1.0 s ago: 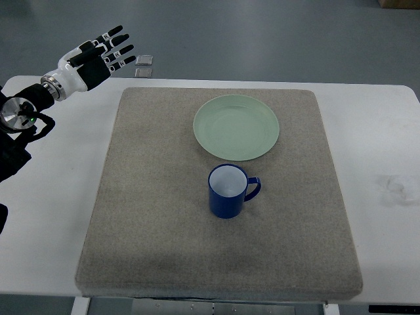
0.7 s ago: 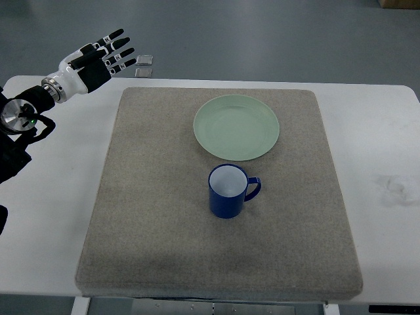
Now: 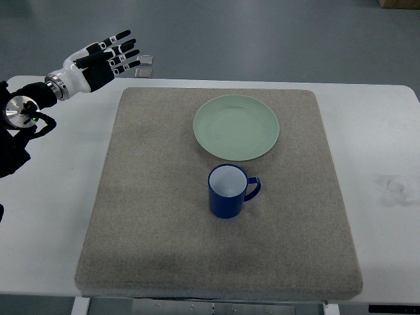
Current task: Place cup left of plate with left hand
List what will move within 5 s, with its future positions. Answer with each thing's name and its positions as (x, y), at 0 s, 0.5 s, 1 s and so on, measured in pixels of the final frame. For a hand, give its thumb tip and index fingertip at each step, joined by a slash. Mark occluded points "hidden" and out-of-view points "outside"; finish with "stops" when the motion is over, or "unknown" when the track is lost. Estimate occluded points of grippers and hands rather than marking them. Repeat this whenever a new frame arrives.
blue mug with white interior: (230, 190) (230, 190) (230, 190) (230, 190) (230, 190) (230, 190) (230, 191) (229, 191) (229, 193) (219, 178) (171, 110)
black and white robot hand: (112, 54)/(129, 31) (138, 70)/(141, 27) (149, 131)/(159, 85) (167, 174)/(185, 123) (194, 203)/(218, 149) (212, 206)/(237, 153) (220, 202)/(244, 151) (223, 208)/(248, 163) (227, 212)/(251, 174) (219, 192)/(241, 159) (176, 122)/(190, 86)

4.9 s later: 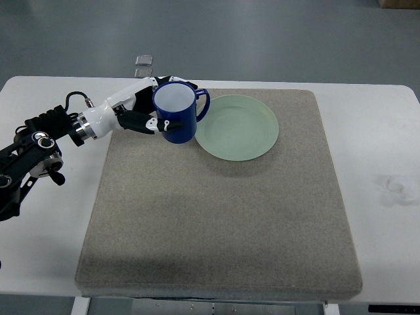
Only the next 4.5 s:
blue mug with white interior: (178, 112) (138, 103) (127, 111) (122, 116) (124, 119) (126, 121) stops
black and white robot hand: (182, 125)/(198, 87) (147, 112)/(152, 78) (136, 117)/(138, 86) (122, 114)/(121, 82) (104, 98)/(100, 63) (87, 82)/(79, 43) (74, 69)/(70, 31) (67, 60)/(74, 30) (60, 52)/(78, 28) (59, 55)/(81, 34)

